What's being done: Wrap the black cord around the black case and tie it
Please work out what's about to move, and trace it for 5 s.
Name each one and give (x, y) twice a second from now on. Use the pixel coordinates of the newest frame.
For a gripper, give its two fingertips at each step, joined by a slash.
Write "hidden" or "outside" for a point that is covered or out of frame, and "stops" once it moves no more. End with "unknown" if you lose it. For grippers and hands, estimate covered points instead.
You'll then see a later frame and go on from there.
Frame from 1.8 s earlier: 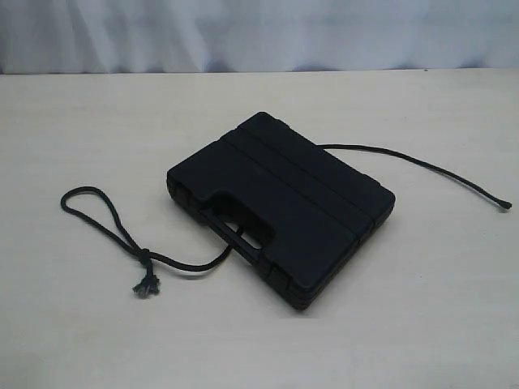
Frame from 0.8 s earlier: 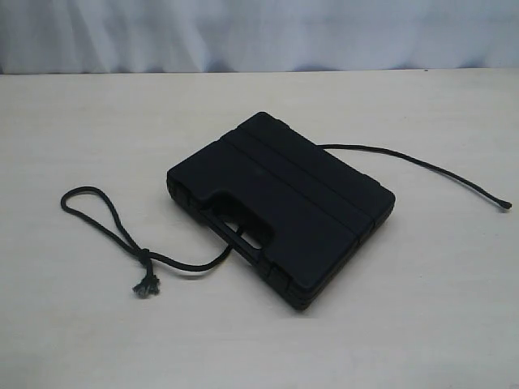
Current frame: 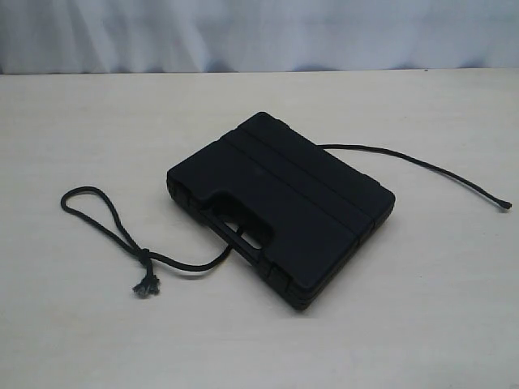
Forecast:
black plastic case: (281, 208) (281, 208) (281, 208) (281, 208) (281, 208) (281, 208) (281, 208) (286, 207) (289, 207) (292, 206) (300, 204)
black cord with loop: (242, 214) (242, 214) (242, 214) (242, 214) (242, 214) (242, 214) (242, 214) (245, 213) (247, 212) (249, 212) (253, 211)
robot's left gripper: outside outside outside outside (189, 187)/(189, 187) (188, 210)/(225, 200) (199, 230)/(231, 213) (216, 224)/(237, 212) (212, 232)/(243, 212) (229, 225)/(246, 211) (232, 230)/(248, 216)

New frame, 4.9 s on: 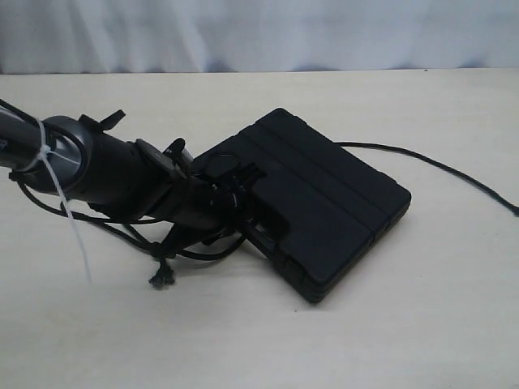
black plastic case: (297, 204) (310, 205) (320, 207) (308, 211) (279, 205) (269, 195) (259, 184) (257, 183) (257, 183) (228, 167) (219, 157)
black cord with loop: (252, 211) (254, 212) (255, 215) (252, 225) (247, 229) (245, 229) (242, 229) (240, 227) (238, 226) (223, 221) (217, 219)
robot's left gripper: (232, 229)/(249, 215) (236, 222)/(250, 210) (246, 193)/(261, 185) (256, 152)/(273, 148) (255, 126)/(273, 127) (279, 94)/(297, 97) (281, 99)/(298, 104) (279, 107)/(302, 115) (278, 120)/(293, 128) (254, 104)/(272, 107) (227, 89)/(247, 91)

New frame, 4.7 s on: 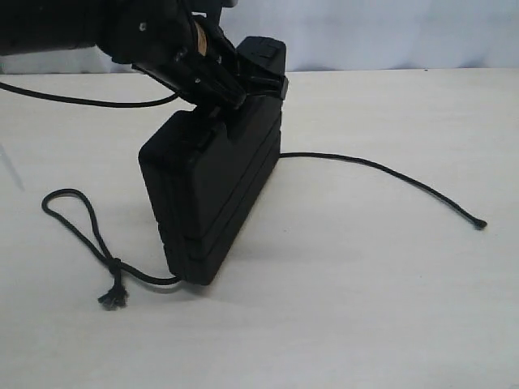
black plastic case: (216, 160) (221, 155) (226, 150) (229, 148) (232, 148) (236, 148) (236, 148) (236, 148) (238, 147) (242, 147) (242, 147)
robot's left gripper: (231, 93)/(249, 97) (230, 83)/(250, 83) (222, 78)/(241, 77) (224, 80)/(244, 79) (228, 80)/(248, 78) (235, 80)/(254, 77) (235, 80)/(254, 77) (235, 80)/(254, 77) (237, 79)/(256, 77) (242, 79)/(261, 77) (243, 80)/(262, 78)
robot's right gripper: outside outside outside outside outside outside outside (457, 165)/(460, 165) (328, 187)/(332, 186) (291, 190)/(295, 189) (277, 196)/(281, 195)

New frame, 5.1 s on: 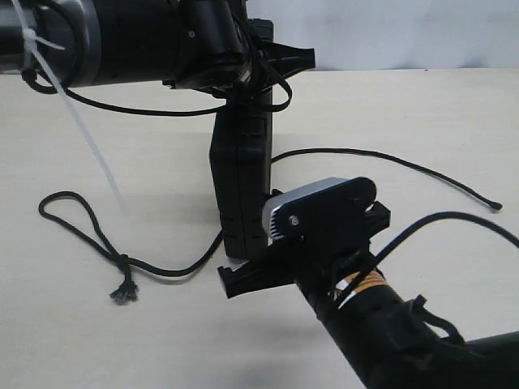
black plastic case: (242, 147) (243, 147) (245, 146) (246, 145) (251, 144) (255, 143) (259, 142) (264, 141) (268, 139) stops
black cord with loop: (226, 215) (226, 215) (226, 215) (226, 215) (231, 214) (236, 212) (238, 212) stops
robot's left gripper: (244, 80)/(263, 78) (245, 80)/(264, 78) (247, 82)/(266, 79) (248, 84)/(267, 81) (251, 85)/(270, 81) (253, 86)/(272, 82) (252, 82)/(271, 79) (246, 79)/(278, 76) (222, 2)/(293, 3) (65, 16)/(137, 54) (34, 151)/(102, 163)
robot's right gripper: (267, 200)/(271, 198) (241, 199)/(264, 190) (218, 211)/(308, 180) (211, 169)/(296, 149) (218, 159)/(299, 138) (227, 159)/(284, 143) (228, 159)/(285, 143) (239, 157)/(288, 143) (246, 153)/(293, 141) stops

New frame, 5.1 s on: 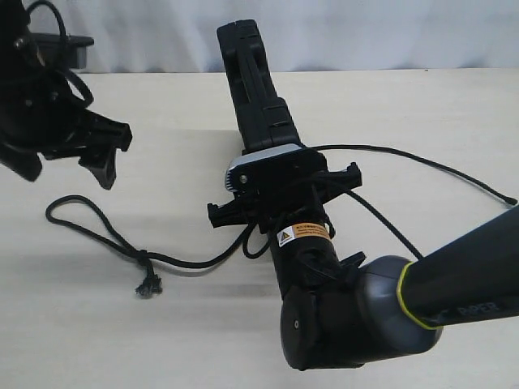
black plastic case: (268, 139) (268, 139) (268, 139) (268, 139) (268, 139) (267, 139) (266, 140) (263, 140) (294, 137) (311, 140) (303, 144)
black cord with loop: (241, 211) (241, 211) (241, 211) (241, 211) (241, 211) (241, 211) (247, 201) (261, 177) (266, 172) stops
robot's left gripper: (43, 174)/(110, 182) (93, 225)/(154, 211) (105, 185)/(162, 171) (99, 233)/(159, 215) (116, 259)/(156, 247) (111, 256)/(165, 240) (136, 256)/(139, 256) (136, 193)/(138, 193) (134, 180)/(135, 181) (126, 166)/(127, 168) (151, 156)/(151, 158)
robot's right gripper: (245, 154)/(292, 141) (245, 154)/(292, 141) (245, 154)/(292, 141) (245, 154)/(292, 141) (243, 154)/(290, 140) (243, 154)/(290, 140) (243, 154)/(290, 140) (241, 155)/(287, 139) (278, 147)/(326, 133) (292, 157)/(339, 141) (286, 164)/(332, 146)

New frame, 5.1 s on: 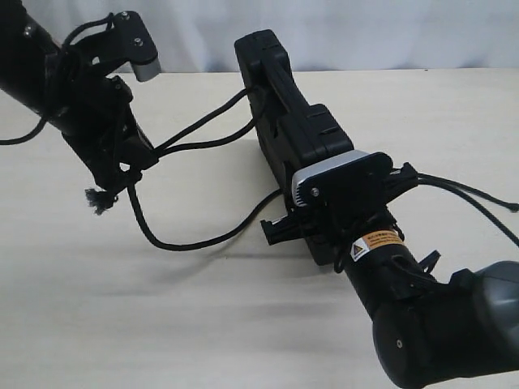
black plastic case: (302, 145) (301, 145) (300, 146) (289, 148) (283, 149) (285, 148) (286, 148) (288, 148) (286, 148) stops
black cord with loop: (267, 174) (265, 170) (267, 165) (268, 162) (281, 154) (293, 153) (290, 151) stops
robot's left gripper: (151, 160)/(151, 162) (146, 152)/(147, 154) (170, 148)/(171, 150) (177, 134)/(178, 136) (219, 104)/(220, 106) (248, 102)/(249, 104) (243, 86)/(256, 117) (242, 84)/(261, 128) (232, 73)/(252, 122) (192, 106)/(223, 148) (180, 154)/(213, 193)
robot's right gripper: (284, 165)/(331, 147) (284, 165)/(330, 147) (284, 165)/(330, 148) (272, 168)/(318, 149) (265, 171)/(310, 149) stops

